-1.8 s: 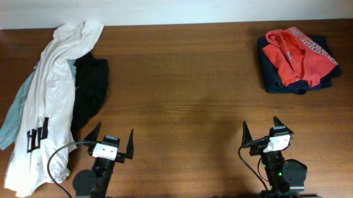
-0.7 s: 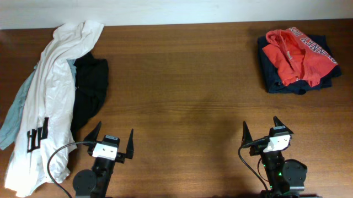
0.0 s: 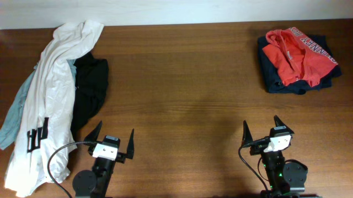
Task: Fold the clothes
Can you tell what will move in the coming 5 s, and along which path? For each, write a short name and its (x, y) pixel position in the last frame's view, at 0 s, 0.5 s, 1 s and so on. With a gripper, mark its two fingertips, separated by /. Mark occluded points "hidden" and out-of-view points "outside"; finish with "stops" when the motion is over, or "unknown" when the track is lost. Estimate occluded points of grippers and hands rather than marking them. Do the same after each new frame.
white T-shirt with black print: (49, 108) (49, 108) (49, 108) (49, 108) (49, 108) (49, 108) (49, 108) (49, 108) (49, 108) (49, 108) (63, 97)
robot's left gripper: (102, 122)/(132, 129) (110, 120)/(139, 132) (103, 98)/(134, 111) (111, 88)/(137, 96) (113, 114)/(136, 113) (68, 135)/(96, 123) (52, 135)/(76, 121) (60, 128)/(80, 121) (57, 131)/(72, 125) (64, 129)/(64, 129) (61, 93)/(61, 93)
robot's right gripper: (246, 121)/(275, 116) (248, 119)/(278, 115) (255, 96)/(287, 93) (241, 75)/(268, 74) (225, 81)/(247, 81) (210, 84)/(231, 80) (205, 87)/(226, 82) (205, 87)/(226, 83) (205, 87)/(226, 82) (204, 85)/(226, 81) (204, 73)/(225, 67)

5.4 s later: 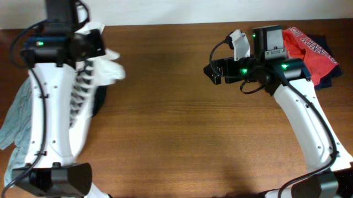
white T-shirt with black print: (77, 85) (115, 84) (135, 85) (139, 86) (140, 86) (141, 87) (144, 87) (152, 87) (151, 86) (150, 85) (168, 78)
robot's left gripper: (97, 44)/(97, 44) (143, 23)/(143, 23) (171, 29)/(171, 29) (175, 31)/(175, 31) (175, 32)/(175, 32) (177, 35)/(177, 35) (174, 36)/(176, 37) (150, 36)/(155, 38) (126, 23)/(131, 24) (130, 50)/(135, 51) (116, 28)/(121, 29)
robot's right gripper: (205, 71)/(227, 66) (203, 68)/(224, 59) (197, 67)/(213, 52) (196, 71)/(209, 55) (193, 70)/(203, 57) (189, 67)/(195, 56) (196, 58)/(196, 58) (215, 33)/(215, 33) (217, 48)/(217, 48) (224, 46)/(224, 46) (254, 3)/(254, 3)

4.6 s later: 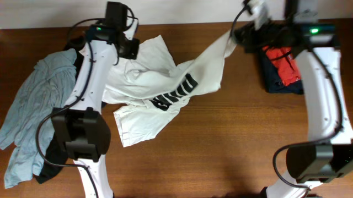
white T-shirt with black print: (153, 84) (172, 77) (187, 72) (195, 77) (191, 80) stops
robot's left gripper: (126, 50)/(130, 51) (116, 26)/(121, 27) (107, 27)/(112, 28) (112, 27)/(117, 28) (112, 29)/(117, 30) (93, 44)/(100, 44) (82, 43)/(96, 42) (81, 40)/(96, 39) (81, 40)/(96, 39) (81, 42)/(97, 41) (84, 47)/(99, 46)
robot's right gripper: (231, 33)/(231, 33) (254, 5)/(254, 5) outside (261, 7)/(261, 7) outside (232, 33)/(256, 33) (178, 92)/(202, 84) (156, 129)/(177, 120) (154, 129)/(172, 120) (157, 132)/(173, 124) (164, 129)/(164, 129)

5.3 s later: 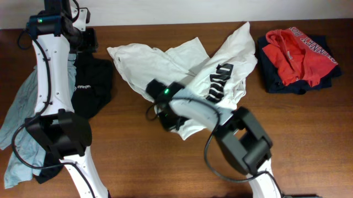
white T-shirt with black print: (191, 80) (191, 75) (192, 75) (193, 75) (193, 74) (193, 73) (195, 61) (193, 51) (188, 52) (182, 43) (174, 16)
robot's left gripper: (86, 47)/(98, 46) (104, 51)/(115, 51) (115, 57)/(125, 56) (113, 58)/(122, 55) (112, 60)/(121, 58) (116, 58)/(116, 58) (102, 27)/(102, 27) outside outside outside outside
robot's right gripper: (175, 125)/(175, 125) (209, 109)/(209, 109) (219, 106)/(219, 106) (222, 103)/(222, 103) (222, 103)/(222, 103) (222, 101)/(222, 101) (245, 65)/(245, 65) (305, 13)/(306, 13) (342, 6)/(342, 6) outside outside

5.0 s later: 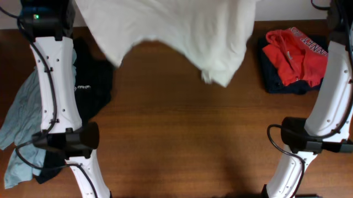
white T-shirt with black print: (174, 14) (196, 22) (189, 66) (181, 87) (173, 80) (173, 82) (172, 86) stops
robot's left gripper: outside outside (15, 14)/(15, 14) (36, 19)/(36, 19) (72, 16)/(72, 16) (93, 23)/(93, 23) (84, 19)/(109, 16) (82, 31)/(110, 30) (65, 48)/(99, 42) (62, 81)/(97, 72) (78, 112)/(107, 103)
robot's right gripper: outside outside outside (349, 14)/(350, 14) (287, 23)/(288, 23) (258, 23)/(258, 23) (234, 19)/(256, 14) (244, 31)/(266, 32) (255, 30)/(282, 32) (248, 71)/(280, 72) (226, 114)/(249, 120)

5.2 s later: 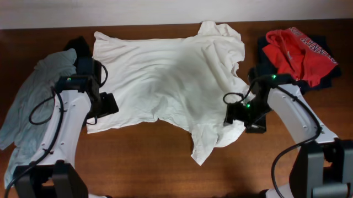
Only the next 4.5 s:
white T-shirt with black print: (172, 86) (172, 86) (172, 86) (172, 86) (172, 87) (172, 88) (172, 88) (171, 91) (170, 94) (170, 94)
robot's left gripper: (82, 121)/(109, 112) (86, 127)/(106, 120) (88, 128)/(107, 121) (80, 130)/(101, 120) (89, 132)/(102, 125) (97, 130)/(97, 130) (97, 130)/(97, 130) (90, 133)/(90, 133) (87, 139)/(87, 139) (85, 137)/(85, 137)
robot's right gripper: (224, 125)/(245, 132) (221, 133)/(239, 139) (225, 130)/(244, 135) (226, 133)/(245, 138) (228, 134)/(246, 138) (231, 132)/(245, 136) (232, 136)/(237, 138) (249, 130)/(251, 131) (246, 123)/(261, 128) (227, 133)/(241, 133)

